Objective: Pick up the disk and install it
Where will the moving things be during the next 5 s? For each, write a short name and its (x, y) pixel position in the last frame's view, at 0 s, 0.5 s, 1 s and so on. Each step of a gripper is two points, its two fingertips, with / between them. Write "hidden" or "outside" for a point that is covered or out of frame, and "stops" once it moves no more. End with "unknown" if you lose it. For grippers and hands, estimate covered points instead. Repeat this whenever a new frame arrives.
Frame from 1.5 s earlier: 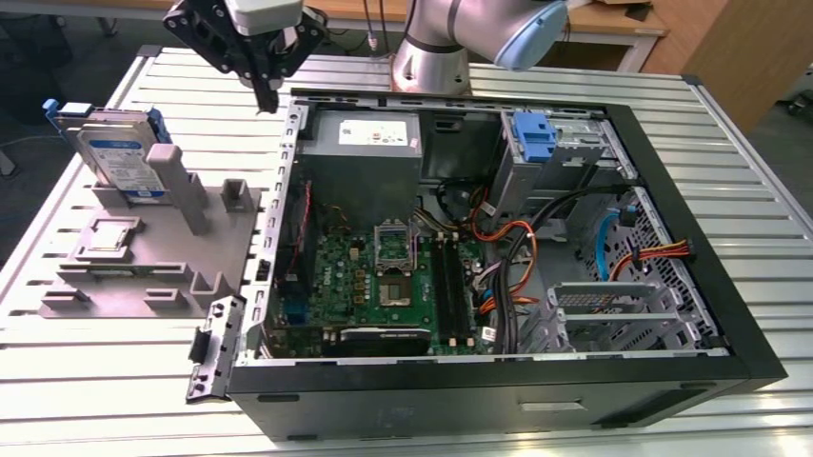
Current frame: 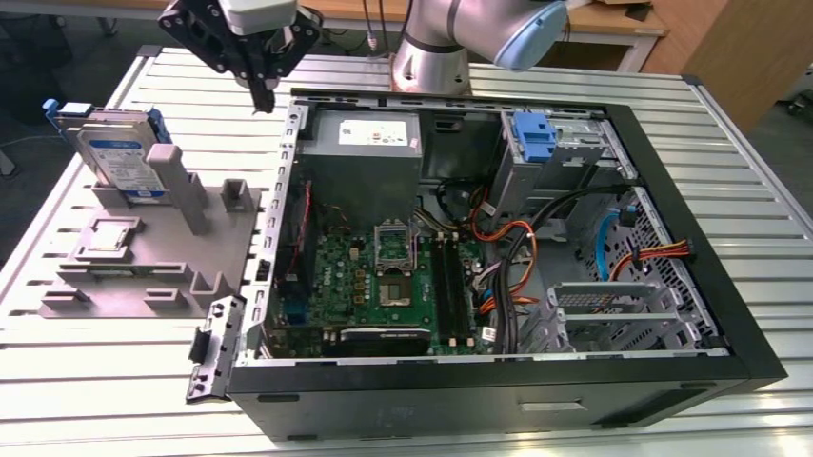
gripper: (269, 107)/(269, 107) (268, 107)/(267, 107) (266, 107)/(266, 107) (265, 107)/(265, 107) (263, 107)/(263, 107) (263, 107)/(263, 107) (263, 107)/(262, 107) (257, 107)/(257, 107) (251, 105)/(250, 105) (244, 104)/(244, 104) (240, 103)/(240, 103)

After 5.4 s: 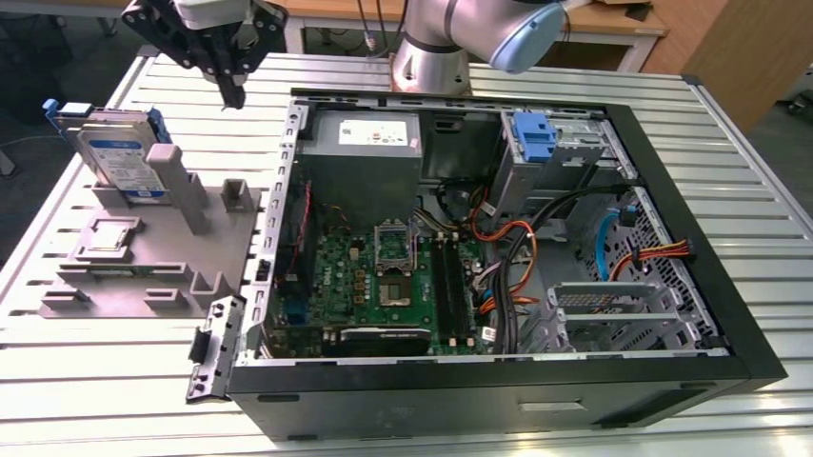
gripper: (239, 103)/(239, 103) (238, 103)/(237, 103) (236, 103)/(236, 103) (234, 103)/(234, 103) (234, 103)/(234, 103) (233, 103)/(233, 103) (233, 103)/(233, 103) (230, 103)/(229, 103) (222, 103)/(222, 103) stops

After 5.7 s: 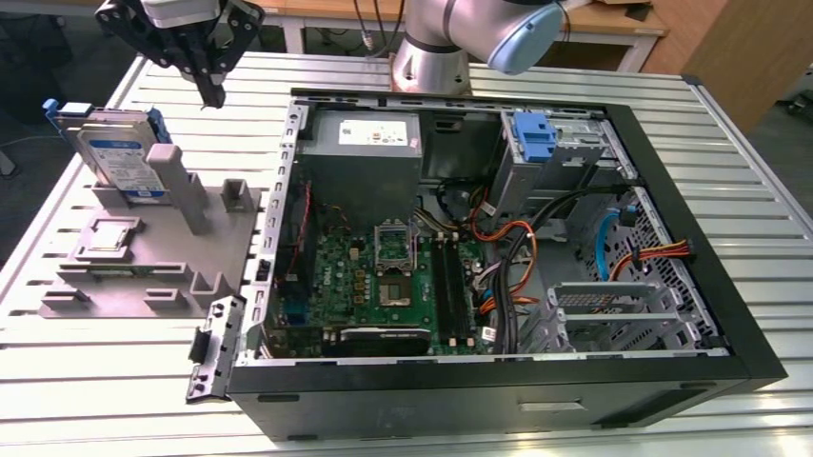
gripper: (218, 103)/(218, 103) (217, 103)/(217, 103) (216, 103)/(216, 103) (215, 103)/(214, 103) (212, 102)/(211, 102) (208, 102)/(208, 102) (204, 102)/(203, 102) (198, 101)/(198, 101) (196, 99)/(196, 99) stops

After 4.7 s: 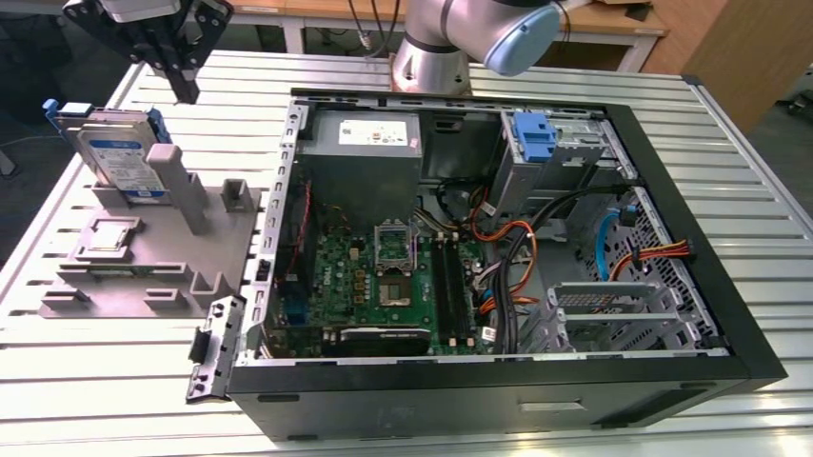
gripper: (192, 99)/(192, 99) (190, 98)/(190, 98) (190, 98)/(189, 98) (188, 98)/(188, 98) (185, 98)/(185, 98) (183, 97)/(183, 97) (182, 97)/(182, 97) (177, 97)/(177, 97) (172, 98)/(171, 97) (167, 98)/(166, 98) (165, 98)/(165, 98)

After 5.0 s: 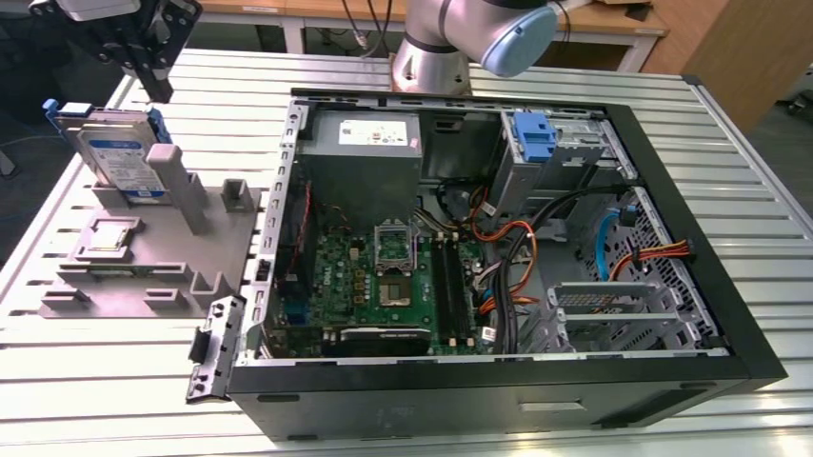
gripper: (165, 98)/(165, 98) (164, 98)/(164, 98) (163, 98)/(163, 98) (158, 98)/(157, 98) (155, 98)/(155, 98) (152, 98)/(152, 98) (150, 98)/(150, 98) (148, 97)/(147, 97) (145, 97)/(145, 97) (141, 97)/(141, 97) (135, 97)/(135, 97)

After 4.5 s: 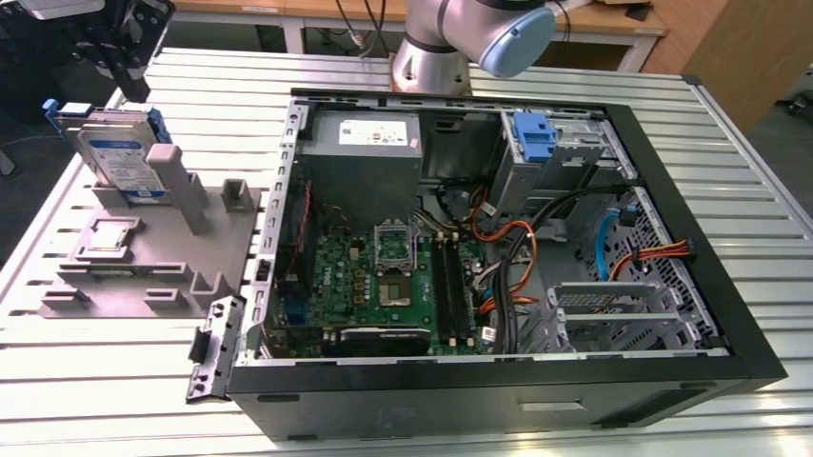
gripper: (141, 97)/(141, 97) (135, 97)/(135, 97) (125, 95)/(124, 95) (113, 94)/(113, 94) (109, 95)/(109, 95) (110, 93)/(109, 93) (111, 92)/(111, 92) (112, 90)/(112, 90) (113, 89)/(113, 89) (114, 88)/(114, 88) (106, 87)/(106, 87)

